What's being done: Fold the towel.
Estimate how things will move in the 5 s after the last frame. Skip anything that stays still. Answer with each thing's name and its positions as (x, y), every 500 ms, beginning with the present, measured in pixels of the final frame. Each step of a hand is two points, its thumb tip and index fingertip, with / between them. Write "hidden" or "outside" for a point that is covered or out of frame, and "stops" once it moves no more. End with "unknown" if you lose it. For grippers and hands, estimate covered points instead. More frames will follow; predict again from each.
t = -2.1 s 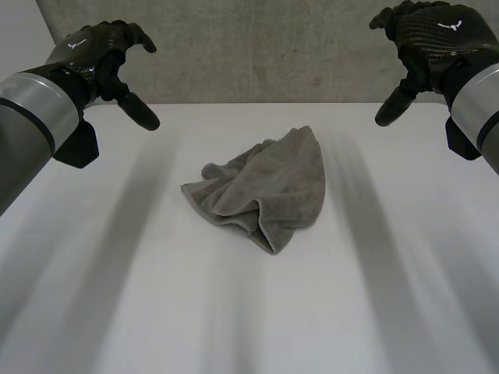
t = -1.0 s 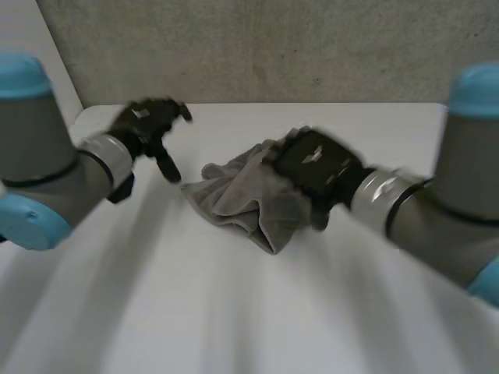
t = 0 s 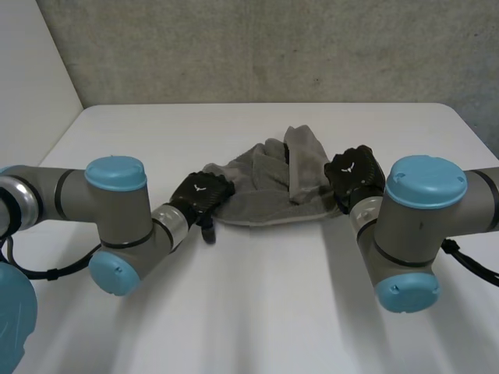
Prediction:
gray towel: (274, 183) (274, 185) (273, 179) (273, 171) (257, 142) (257, 186) (249, 185) (246, 200) (244, 215) stops
left hand: (211, 241)/(232, 192) (227, 233)/(244, 192) (228, 206)/(240, 176) (224, 172)/(233, 148) (161, 68)/(176, 50) (182, 156)/(195, 131) (182, 202)/(197, 180) (180, 228)/(196, 205) (179, 254)/(195, 230) (179, 260)/(195, 235) (180, 261)/(196, 236)
right hand: (343, 210)/(327, 173) (343, 210)/(328, 173) (350, 186)/(335, 151) (361, 153)/(347, 118) (375, 58)/(359, 27) (339, 151)/(317, 111) (343, 228)/(317, 189) (331, 247)/(303, 201) (320, 266)/(290, 213) (328, 247)/(303, 199) (341, 220)/(323, 178)

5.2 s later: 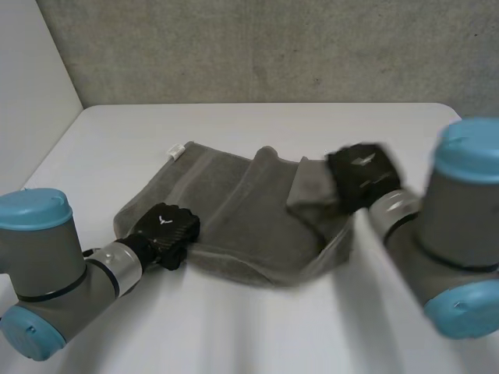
gray towel: (243, 213) (277, 222) (279, 212) (278, 211) (274, 208) (263, 205) (259, 209) (259, 209) (259, 209) (253, 177) (244, 133)
left hand: (180, 262)/(196, 237) (186, 259)/(201, 236) (192, 217)/(203, 198) (194, 215)/(204, 199) (195, 221)/(204, 204) (188, 247)/(200, 221) (176, 257)/(187, 233) (165, 253)/(173, 230) (156, 244)/(162, 224) (139, 154)/(148, 136) (119, 51)/(127, 28)
right hand: (346, 209)/(331, 170) (395, 253)/(375, 178) (359, 301)/(325, 231) (350, 291)/(323, 238) (349, 266)/(329, 228) (367, 221)/(352, 191) (364, 238)/(348, 209) (363, 241)/(347, 212) (362, 243)/(346, 215) (381, 175)/(363, 148) (400, 84)/(379, 59)

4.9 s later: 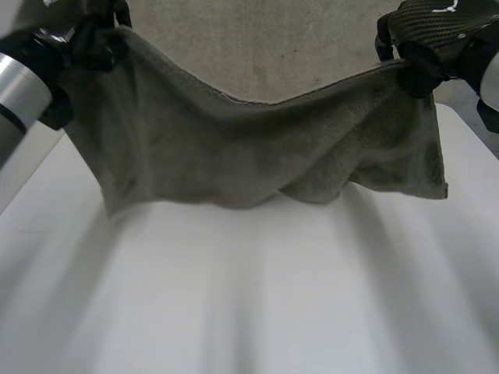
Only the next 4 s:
gray towel: (246, 136) (236, 118) (235, 121) (246, 154) (256, 180) (261, 177) (269, 193) (266, 200) (266, 203)
left hand: (119, 51)/(127, 27) (118, 51)/(126, 30) (118, 75)/(125, 56) (120, 133)/(126, 118) (116, 174)/(122, 161) (90, 145)/(98, 132) (131, 147)/(139, 136) (138, 153)/(145, 119) (137, 179)/(146, 127)
right hand: (406, 83)/(385, 58) (376, 88)/(353, 59) (365, 113)/(343, 82) (383, 166)/(366, 138) (406, 203)/(390, 177) (444, 173)/(412, 144) (409, 170)/(380, 145) (403, 166)/(377, 125) (412, 206)/(382, 151)

